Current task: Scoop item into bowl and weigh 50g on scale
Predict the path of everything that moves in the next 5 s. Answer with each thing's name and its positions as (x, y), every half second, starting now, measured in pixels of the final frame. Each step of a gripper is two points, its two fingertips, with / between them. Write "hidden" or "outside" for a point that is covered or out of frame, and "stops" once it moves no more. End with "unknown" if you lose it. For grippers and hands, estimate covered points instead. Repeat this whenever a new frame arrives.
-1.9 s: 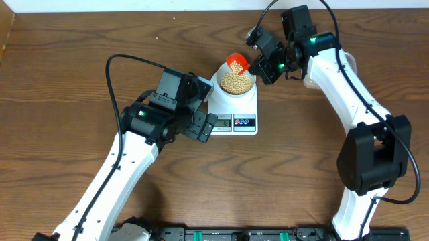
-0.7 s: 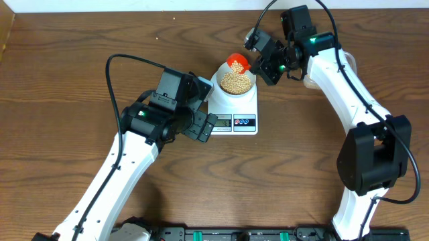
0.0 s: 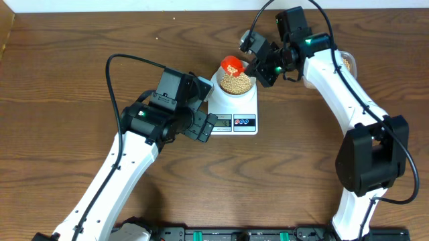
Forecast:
red measuring scoop: (239, 68) (241, 68) (244, 69) (247, 66) (272, 56) (310, 55) (323, 62) (326, 64) (330, 66) (343, 64) (348, 63)
robot's right gripper: (247, 72)/(247, 72) (249, 72)/(249, 72) (252, 74)/(252, 74) (255, 74)/(255, 74) (278, 60)/(278, 60) (321, 62)/(321, 62) (331, 69)/(331, 69) (331, 70)/(331, 70) (335, 71)/(335, 71) (349, 69)/(349, 69) (359, 70)/(359, 70)

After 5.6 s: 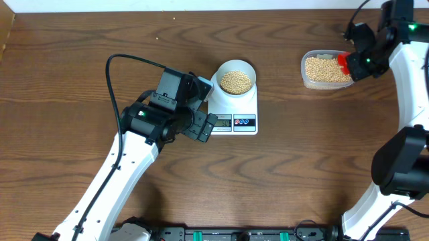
red measuring scoop: (351, 64) (349, 60) (344, 57) (336, 57) (353, 45) (348, 53) (348, 64) (347, 72) (346, 76) stops
robot's right gripper: (353, 69)/(353, 69) (348, 66)/(348, 66) (349, 66)/(349, 66) (338, 64)/(338, 64) (357, 50)/(357, 50) (348, 60)/(348, 60) (345, 68)/(345, 68) (335, 62)/(354, 81) (334, 63)/(355, 85) (334, 68)/(355, 90) (336, 66)/(356, 88)

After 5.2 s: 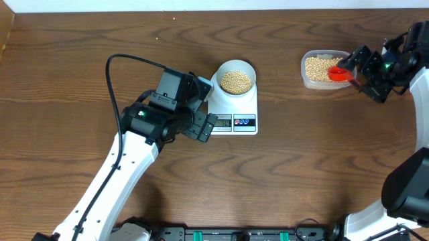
robot's right gripper: (339, 65)/(360, 87) (340, 77)/(363, 100) (342, 74)/(367, 95) (356, 48)/(385, 65) (360, 37)/(392, 51) (361, 33)/(393, 47) (356, 29)/(388, 40) stops

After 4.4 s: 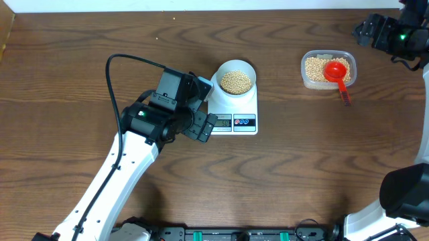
robot's right gripper: (355, 30)/(388, 40) (354, 29)/(386, 39) (353, 31)/(386, 41) (353, 31)/(386, 41) (353, 31)/(385, 41) (385, 24)/(427, 35) (386, 62)/outside (374, 103)/(419, 115) (361, 140)/(405, 151) (380, 115)/outside (361, 111)/(410, 113)

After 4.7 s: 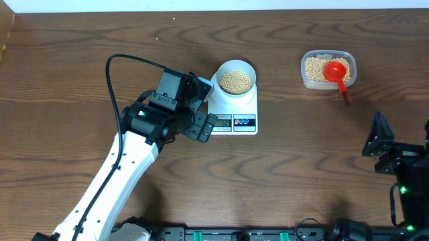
robot's right gripper: (377, 112)/(428, 119) (349, 117)/(395, 116) (342, 126)/(386, 124) (339, 126)/(383, 124) (327, 134)/(364, 134) stops

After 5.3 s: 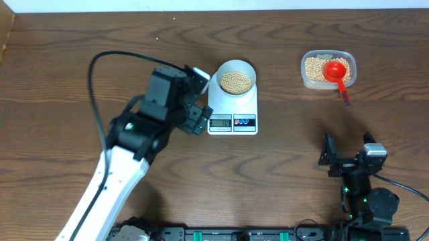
robot's left gripper: (178, 90)/(207, 109) (139, 84)/(175, 98) (139, 115)/(174, 124) (130, 131)/(163, 135) (128, 138)/(160, 140) (123, 137)/(156, 138) stops

